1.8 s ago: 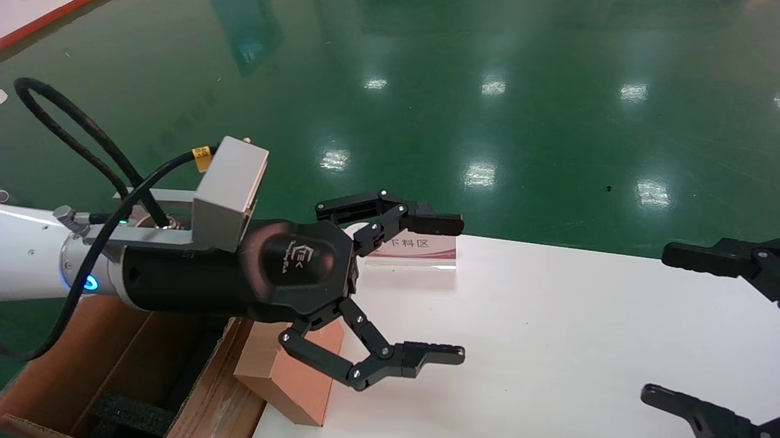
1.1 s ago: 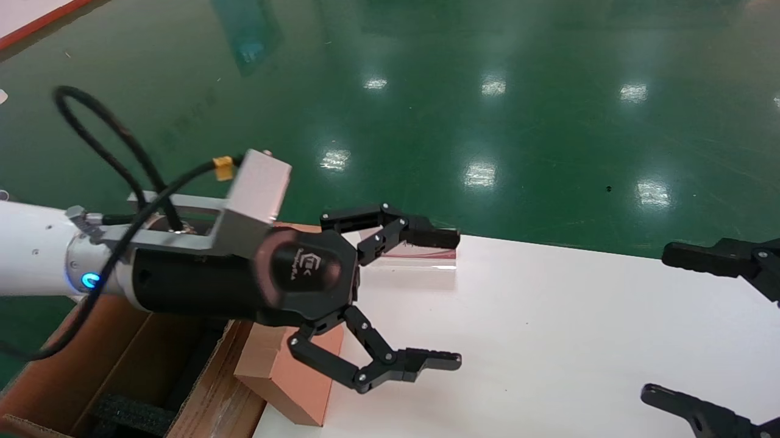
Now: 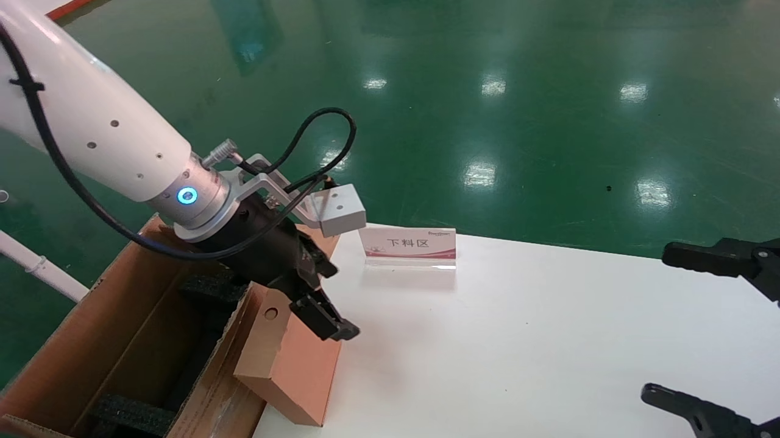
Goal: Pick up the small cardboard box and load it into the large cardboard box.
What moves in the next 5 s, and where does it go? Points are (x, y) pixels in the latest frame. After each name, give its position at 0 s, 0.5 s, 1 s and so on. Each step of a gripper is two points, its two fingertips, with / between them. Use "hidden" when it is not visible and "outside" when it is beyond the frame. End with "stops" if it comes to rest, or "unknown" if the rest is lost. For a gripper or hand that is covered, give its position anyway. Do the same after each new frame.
small cardboard box: (290, 344) (290, 344) (290, 344) (290, 344) (290, 344) (290, 344) (288, 344) (287, 343) (292, 318) (267, 215) (172, 199)
robot's left gripper: (374, 332)/(363, 276) (329, 334)/(311, 282) (308, 332)/(283, 284) (311, 341)/(285, 296) (311, 351)/(284, 308) (312, 352)/(285, 309) (311, 351)/(286, 310) (309, 347)/(291, 317) (307, 327)/(298, 312) (289, 213)/(279, 200) (183, 190)/(172, 177)
robot's right gripper: outside outside outside outside outside outside outside outside (758, 419)/(764, 370) (757, 398)/(758, 387) (757, 396)/(758, 389)

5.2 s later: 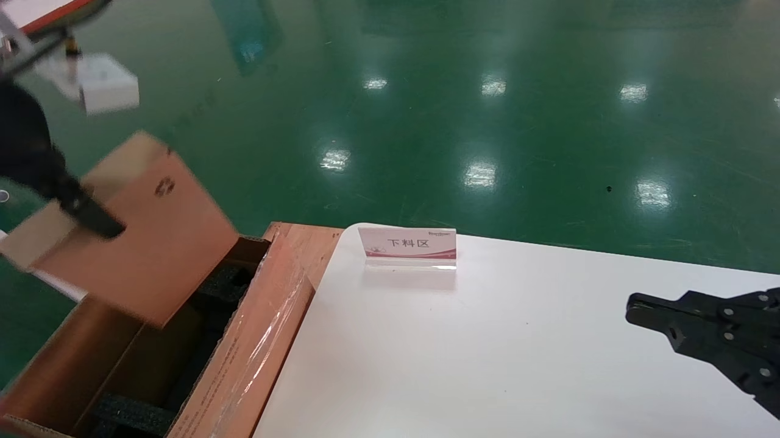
small cardboard box: (121, 229) (114, 281) (108, 324) (103, 324) (101, 314) (104, 312) (105, 308) (109, 310) (116, 322) (115, 324) (131, 335)
robot's left gripper: (151, 228)/(141, 215) (125, 294)/(115, 283) (134, 311)/(122, 303) (126, 313)/(115, 305) (126, 306)/(115, 298) (126, 303)/(115, 295) (130, 299)/(119, 291) (132, 301)/(124, 295) (133, 309)/(126, 304) (130, 313)/(123, 308) (133, 315)/(120, 305)
robot's right gripper: (757, 397)/(758, 388) (757, 411)/(761, 376) outside/(776, 353) outside outside stops

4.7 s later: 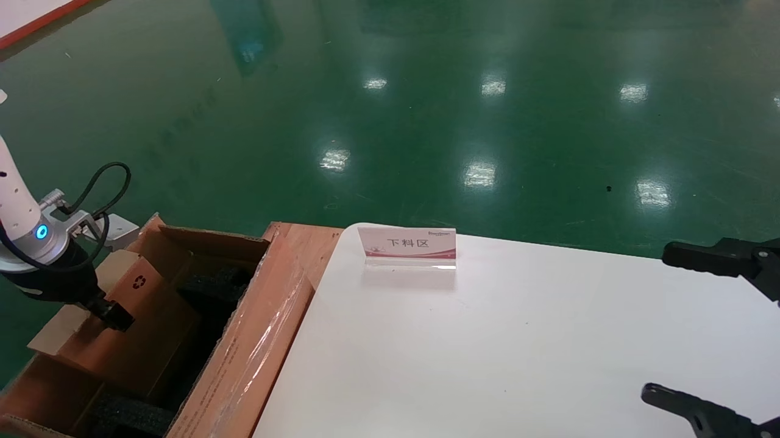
small cardboard box: (115, 325) (143, 342) (171, 359) (188, 370) stops
robot's left gripper: (131, 313)/(122, 307) (135, 316)/(116, 303) (165, 299)/(135, 273) (240, 255)/(211, 220) (313, 272)/(291, 231) (401, 319)/(388, 263) (468, 358)/(462, 280) (477, 363)/(477, 257) (447, 348)/(448, 229) stops

